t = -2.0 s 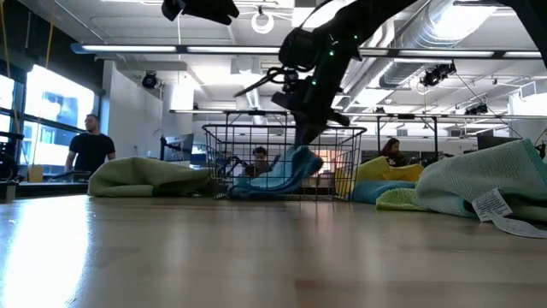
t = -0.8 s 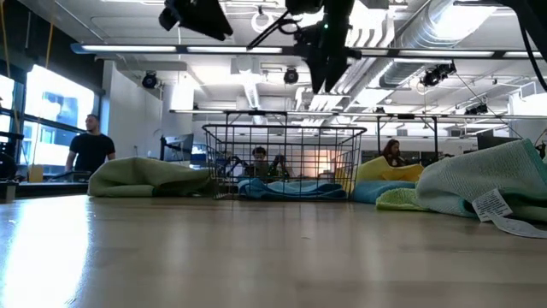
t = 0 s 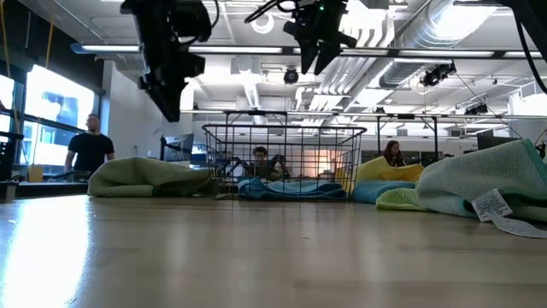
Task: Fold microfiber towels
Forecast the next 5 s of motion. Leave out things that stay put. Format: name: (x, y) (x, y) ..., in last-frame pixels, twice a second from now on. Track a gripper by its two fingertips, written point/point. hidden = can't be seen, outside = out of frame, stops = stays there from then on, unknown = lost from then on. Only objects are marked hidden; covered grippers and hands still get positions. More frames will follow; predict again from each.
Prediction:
pale green microfiber towel: (150, 179) (150, 179) (150, 179) (151, 181) (152, 177) (153, 168) (154, 159) (205, 125) (231, 109) (230, 110) (230, 90)
robot's left gripper: (169, 121)/(174, 121) (162, 136)/(167, 139) (151, 144)/(159, 149) (119, 172)/(126, 179) (127, 183)/(130, 185) (117, 163)/(117, 163) (136, 130)/(137, 130) (199, 64)/(199, 64) (217, 36)/(217, 36) (206, 69)/(206, 69) (227, 12)/(227, 12)
robot's right gripper: (304, 73)/(315, 74) (302, 72)/(313, 74) (302, 72)/(313, 74) (302, 72)/(313, 74) (302, 72)/(313, 74) (302, 72)/(313, 74) (302, 72)/(313, 74) (283, 61)/(296, 65) (267, 50)/(279, 59) (272, 27)/(278, 34) outside

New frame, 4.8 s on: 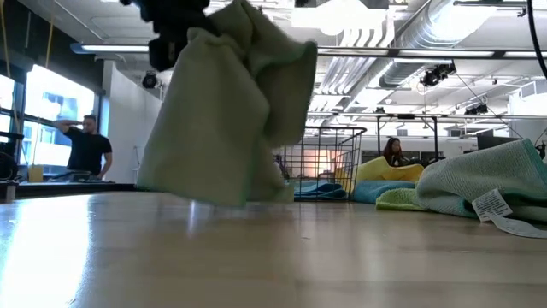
pale green microfiber towel: (229, 109) (232, 61) (235, 14) (222, 2) (209, 0) hidden hidden hidden (220, 13) (255, 59) (341, 118)
robot's left gripper: (219, 38)/(219, 38) (225, 3)/(225, 3) outside outside outside outside outside outside outside (226, 13)/outside (250, 33)/(254, 22)
robot's right gripper: outside/(299, 4) outside outside outside outside outside outside outside outside outside outside

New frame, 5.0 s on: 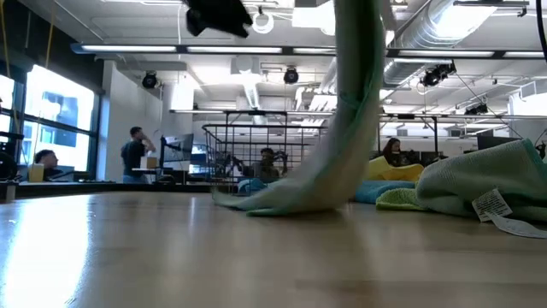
pale green microfiber towel: (341, 118) (327, 120) (302, 113) (297, 111) (295, 111) (291, 111) (285, 111) (281, 111) (281, 111) (283, 110) (264, 107)
robot's left gripper: (250, 33)/(254, 22) outside outside outside outside (248, 31)/(254, 28) (240, 47)/(244, 42) (239, 70)/(240, 62) (225, 97)/(226, 92) (222, 73)/(222, 72) (198, 8)/(198, 8)

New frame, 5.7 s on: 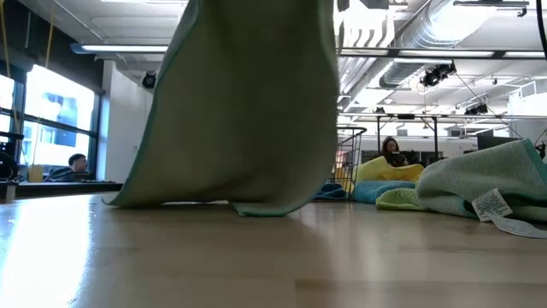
pale green microfiber towel: (238, 103) (240, 102) (245, 101) (247, 102) (240, 104) (238, 104) (234, 103) (239, 102) (252, 100) (243, 91) (243, 92)

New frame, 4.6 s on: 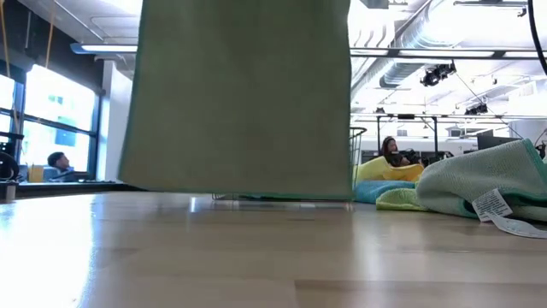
pale green microfiber towel: (240, 88) (244, 92) (251, 90) (244, 99) (227, 109) (248, 120) (240, 138) (232, 156) (224, 174) (223, 184) (222, 195)
robot's left gripper: outside outside outside outside outside (74, 38)/(74, 38) (129, 109)/(129, 109) (143, 133)/(143, 133) (148, 139)/(148, 139) (145, 140)/(145, 140) (143, 142)/(141, 142)
robot's right gripper: outside outside outside outside (440, 4)/(440, 4) (502, 49)/(502, 49) (373, 129)/(373, 129) (333, 133)/(333, 133) (318, 134)/(318, 134) (317, 159)/(317, 159) (315, 164)/(313, 162)

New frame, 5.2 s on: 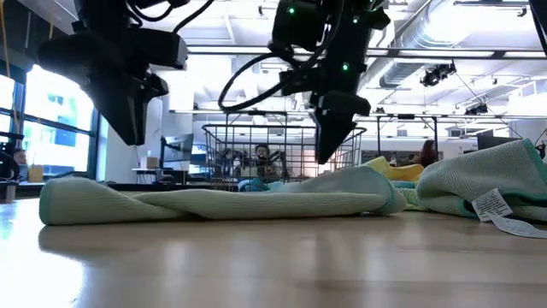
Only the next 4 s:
robot's left gripper: (138, 144)/(132, 144) (143, 131)/(136, 123) (144, 116)/(134, 107) (114, 180)/(98, 179) (111, 185)/(94, 182) (102, 223)/(81, 223) (43, 238)/(2, 237) (24, 228)/outside (1, 211)/outside
robot's right gripper: (322, 162)/(321, 159) (371, 174)/(379, 172) (376, 172)/(395, 172) (385, 202)/(407, 201) (381, 193)/(383, 193) (384, 192)/(384, 192) (412, 159)/(412, 159) (435, 157)/(435, 157) (470, 139)/(461, 140)

